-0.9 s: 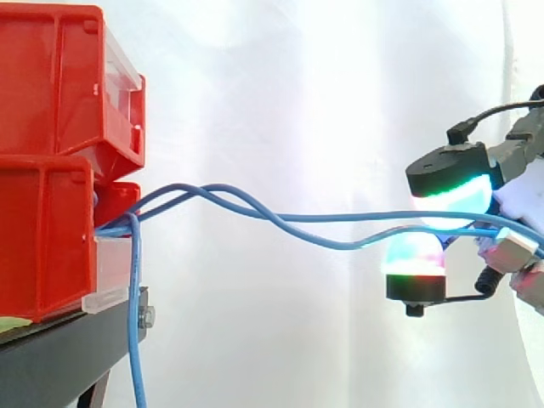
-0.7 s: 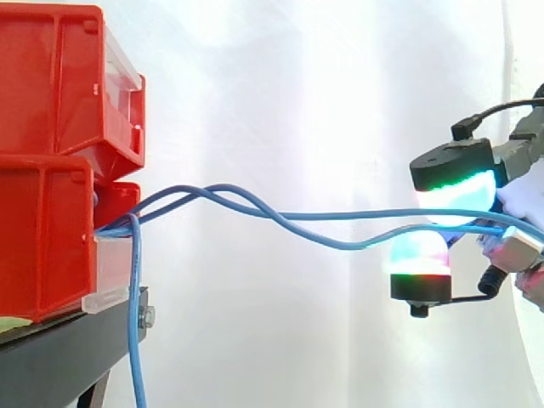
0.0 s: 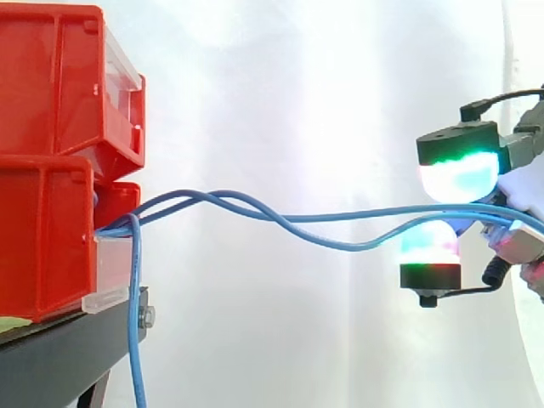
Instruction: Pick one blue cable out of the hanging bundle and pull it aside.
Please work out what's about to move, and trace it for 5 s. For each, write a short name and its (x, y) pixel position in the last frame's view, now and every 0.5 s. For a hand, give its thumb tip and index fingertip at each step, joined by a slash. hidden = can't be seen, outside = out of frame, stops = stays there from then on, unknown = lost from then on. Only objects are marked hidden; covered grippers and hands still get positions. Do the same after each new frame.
blue cable: (326, 243) (330, 237) (330, 241) (330, 241) (330, 236) (330, 234) (330, 232) (339, 221) (362, 194) (351, 222) (339, 250)
blue cable: (321, 218) (325, 226) (359, 240) (346, 239) (355, 233) (353, 232) (351, 230) (341, 218) (316, 190) (283, 209) (251, 227)
robot hand with glowing fingertips: (458, 199)/(431, 224) (503, 210)/(476, 237) (522, 215)/(496, 228) (507, 203)/(492, 227) (509, 218)/(501, 230) (519, 216)/(509, 227) (529, 214)/(516, 225) (515, 201)/(497, 210) (465, 170)/(436, 178) (463, 210)/(428, 213) (461, 250)/(419, 248)

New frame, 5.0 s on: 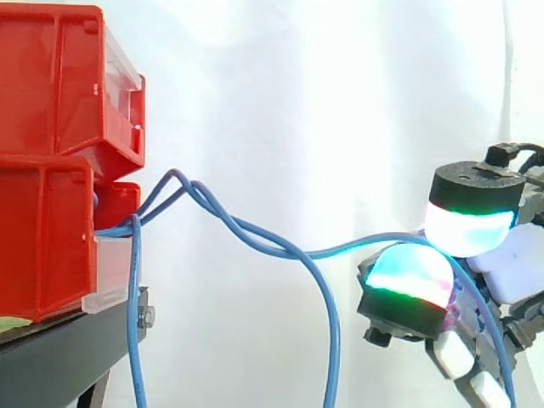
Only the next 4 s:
blue cable: (339, 250) (359, 212) (379, 173) (372, 154) (365, 136) stops
blue cable: (251, 227) (291, 204) (332, 180) (327, 165) (322, 150) stops
robot hand with glowing fingertips: (461, 250)/(419, 248) (472, 207)/(434, 203) (484, 164)/(450, 158) (474, 147)/(437, 139) (465, 130)/(425, 120) (463, 127)/(422, 116) stops

